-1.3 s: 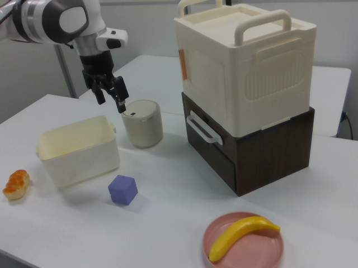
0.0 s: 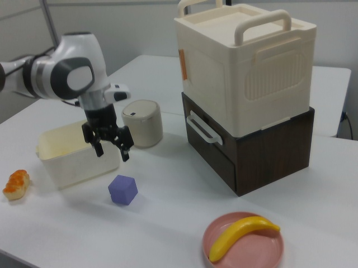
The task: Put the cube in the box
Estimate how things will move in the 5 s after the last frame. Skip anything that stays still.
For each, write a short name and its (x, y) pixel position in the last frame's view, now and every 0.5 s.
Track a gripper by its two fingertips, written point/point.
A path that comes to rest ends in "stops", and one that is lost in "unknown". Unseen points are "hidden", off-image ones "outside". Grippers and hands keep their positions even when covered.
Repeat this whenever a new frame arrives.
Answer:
purple cube: (123, 190) (123, 190) (123, 190) (123, 190) (123, 190) (124, 187) (117, 173) (101, 150) (85, 126) (76, 113) hidden
gripper: (126, 161)/(103, 156) (134, 179)/(111, 177) (133, 181)/(109, 180) (132, 185)/(107, 185) (132, 189)/(108, 189) (130, 193)/(115, 193) (137, 169)/(123, 169) (124, 119)/(110, 120) (92, 116)/(77, 118) (88, 118)/(65, 122) (88, 116)/(63, 120)

